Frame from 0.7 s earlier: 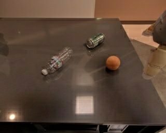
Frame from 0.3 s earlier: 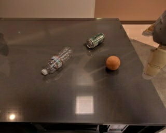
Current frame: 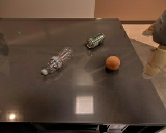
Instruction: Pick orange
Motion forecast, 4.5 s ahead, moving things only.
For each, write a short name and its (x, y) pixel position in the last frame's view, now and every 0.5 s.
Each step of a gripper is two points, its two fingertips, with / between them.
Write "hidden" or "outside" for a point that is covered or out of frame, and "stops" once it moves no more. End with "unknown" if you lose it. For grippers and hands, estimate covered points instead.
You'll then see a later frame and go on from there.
orange: (113, 63) (113, 63) (113, 63) (113, 63) (113, 63) (113, 63) (113, 62) (112, 60) (111, 57) (109, 52)
robot gripper: (146, 77)/(143, 34) (136, 76)/(134, 39) (128, 75)/(128, 43) (123, 74)/(124, 46) (119, 74)/(121, 48) (117, 75)/(118, 49) (114, 72)/(115, 53) (111, 68)/(112, 55) (110, 65)/(110, 51) (108, 59)/(108, 46)

